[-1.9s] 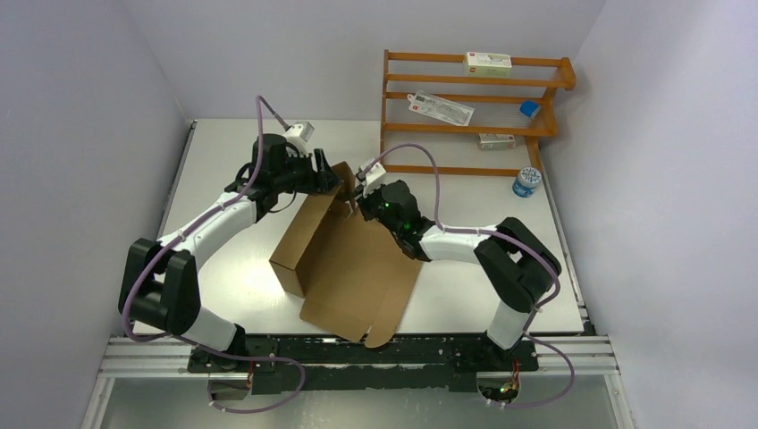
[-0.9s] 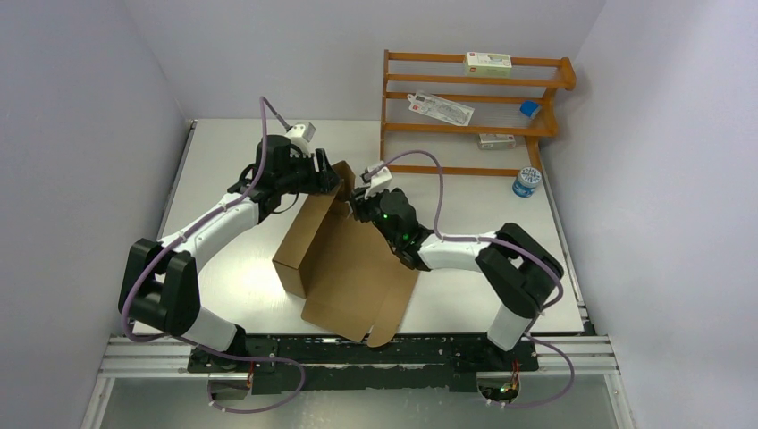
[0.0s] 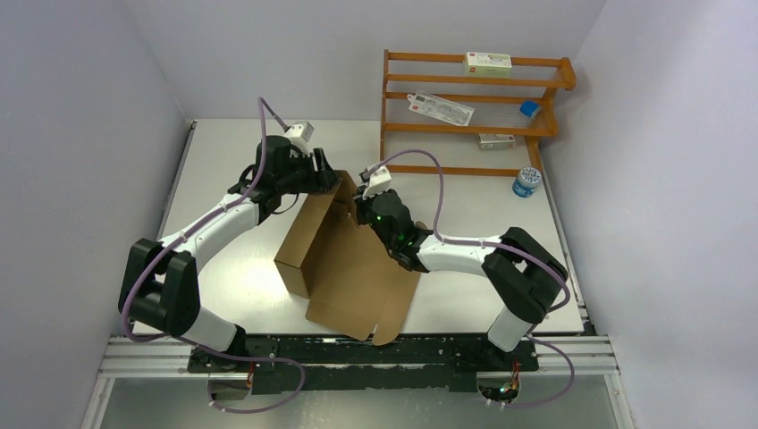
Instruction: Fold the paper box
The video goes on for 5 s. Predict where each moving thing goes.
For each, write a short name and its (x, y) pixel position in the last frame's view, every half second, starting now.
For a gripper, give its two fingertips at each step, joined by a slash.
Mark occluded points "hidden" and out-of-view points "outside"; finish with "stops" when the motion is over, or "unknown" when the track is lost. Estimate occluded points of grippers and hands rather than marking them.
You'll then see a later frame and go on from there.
brown cardboard box: (351, 263) (347, 266) (347, 267) (348, 268) (348, 269) (346, 269) (343, 269) (338, 268) (329, 266) (328, 263) (325, 258)
robot's left gripper: (323, 178)/(339, 178) (330, 179)/(345, 181) (334, 181)/(348, 184) (336, 181)/(350, 185) (343, 184)/(356, 188) (343, 183)/(356, 187) (341, 183)/(354, 185) (341, 183)/(354, 184) (337, 182)/(350, 181) stops
robot's right gripper: (354, 194)/(354, 194) (339, 207)/(343, 204) (348, 203)/(356, 194) (368, 194)/(375, 177) (355, 211)/(357, 191) (349, 205)/(352, 192) (349, 208)/(352, 193) (348, 208)/(351, 195) (347, 208)/(353, 193) (344, 203)/(349, 192) (342, 196)/(347, 189)

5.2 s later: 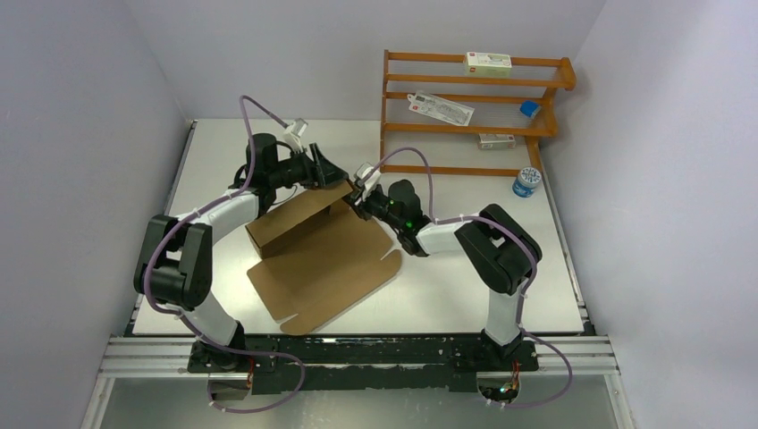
brown cardboard box: (322, 255) (326, 262) (327, 265) (328, 264) (330, 264) (332, 263) (334, 263) (338, 268) (340, 270) (347, 274) (356, 273)
robot's left gripper: (337, 177)/(348, 176) (337, 179)/(349, 178) (339, 185)/(350, 184) (338, 182)/(349, 181) (333, 180)/(344, 178) (333, 178)/(344, 177) (335, 178)/(345, 176) (340, 181)/(350, 179) (342, 182)/(353, 180) (348, 187)/(359, 187) (353, 192)/(365, 193)
robot's right gripper: (343, 196)/(347, 190) (347, 196)/(351, 191) (340, 208)/(349, 196) (336, 212)/(346, 195) (335, 203)/(341, 192) (339, 193)/(343, 189) (342, 191)/(344, 189) (342, 197)/(351, 192) (347, 199)/(349, 198) (359, 206)/(361, 206) (361, 209)/(369, 206)

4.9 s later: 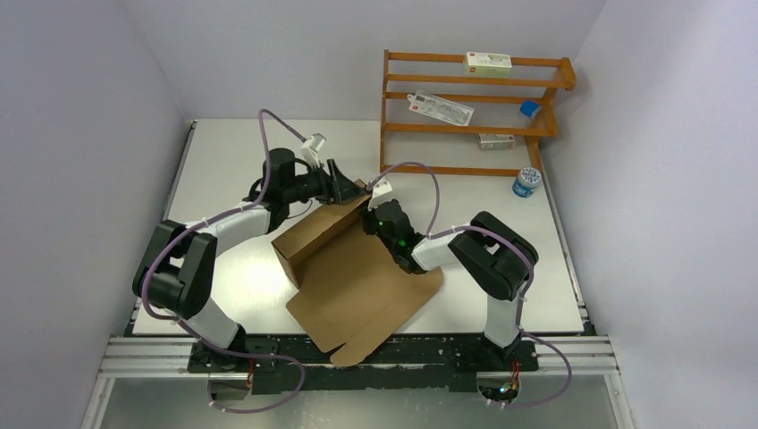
brown cardboard box: (356, 273) (356, 273) (356, 273) (357, 272) (358, 272) (359, 273) (359, 273) (359, 272) (360, 270) (369, 265) (367, 262)

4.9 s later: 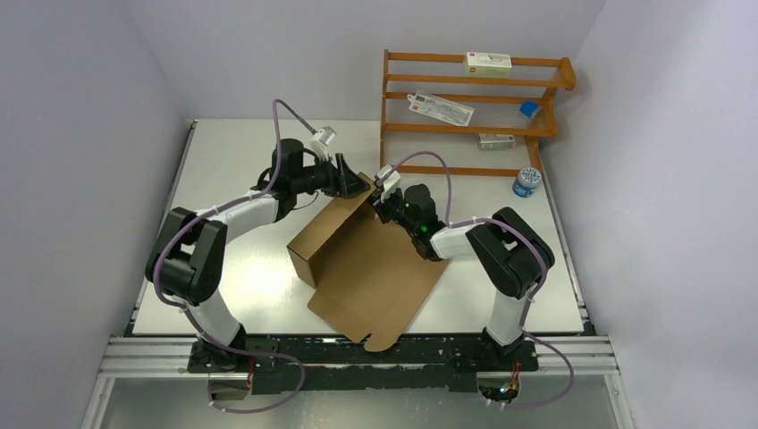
brown cardboard box: (367, 262) (367, 261) (370, 262) (367, 267) (357, 272) (354, 274) (355, 272) (355, 270) (352, 271) stops
robot's left gripper: (359, 186)/(371, 188) (360, 185)/(371, 186) (359, 184)/(370, 182) (355, 186)/(369, 185) (341, 189)/(361, 192) (335, 192)/(360, 201) (334, 192)/(359, 199) (340, 191)/(360, 196) (344, 187)/(363, 190) (349, 186)/(365, 188) (346, 181)/(363, 183)
robot's right gripper: (367, 197)/(367, 196) (365, 196)/(366, 195) (365, 195)/(368, 194) (361, 196)/(368, 193) (348, 200)/(364, 191) (352, 208)/(372, 192) (364, 210)/(377, 194) (356, 207)/(362, 194) (351, 209)/(354, 200) (349, 204)/(351, 201) (346, 195)/(348, 194)

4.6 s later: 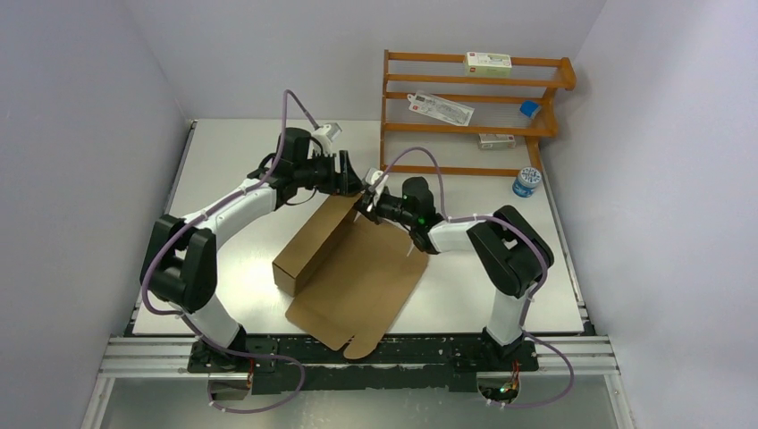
brown cardboard box: (351, 271) (346, 268) (342, 265) (339, 262) (337, 263) (335, 266) (333, 269) (336, 263) (339, 260) (343, 252) (355, 250)
robot's left gripper: (350, 186)/(366, 188) (345, 180)/(362, 183) (347, 180)/(361, 182) (347, 179)/(361, 181) (349, 180)/(363, 183) (349, 181)/(363, 183) (338, 185)/(358, 187) (316, 169)/(340, 175) (326, 177)/(348, 183) (335, 172)/(354, 177) (341, 173)/(358, 178)
robot's right gripper: (349, 203)/(350, 200) (347, 194)/(348, 193) (356, 194)/(358, 193) (352, 191)/(355, 189) (353, 191)/(355, 190) (351, 193)/(357, 190) (347, 198)/(361, 190) (343, 206)/(361, 193) (355, 202)/(362, 195) (349, 193)/(355, 186) (356, 184)/(357, 184)

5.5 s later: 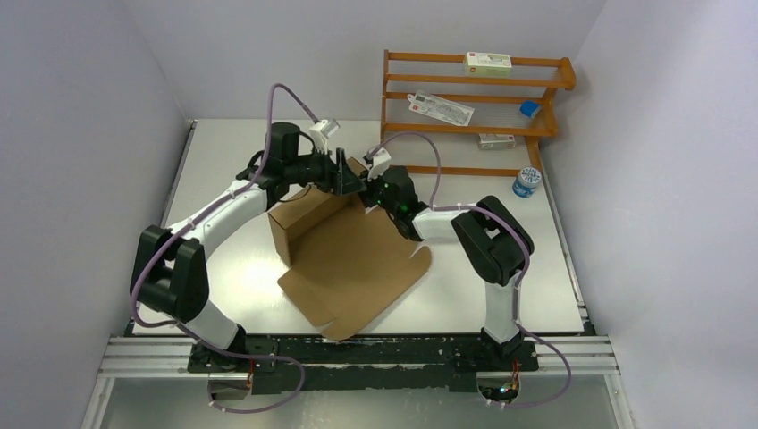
brown cardboard box: (348, 251) (350, 259) (352, 263) (351, 262) (360, 257) (375, 248) (391, 239) (392, 239) (381, 248) (370, 257) (370, 257)
robot's left gripper: (352, 182)/(366, 187) (314, 151)/(332, 151) (325, 200)/(339, 197) (327, 196)/(341, 195) (330, 189)/(342, 188) (333, 199)/(344, 195) (341, 232)/(355, 227) (294, 247)/(317, 237) (278, 238)/(302, 225) (279, 236)/(303, 224) (281, 225)/(306, 218)
robot's right gripper: (354, 185)/(354, 185) (349, 192)/(349, 192) (349, 194)/(349, 194) (349, 194)/(350, 193) (350, 188)/(351, 187) (354, 194)/(355, 194) (358, 195)/(363, 190) (335, 194)/(341, 185) (340, 219)/(346, 202) (322, 222)/(329, 197) (306, 221)/(319, 188)

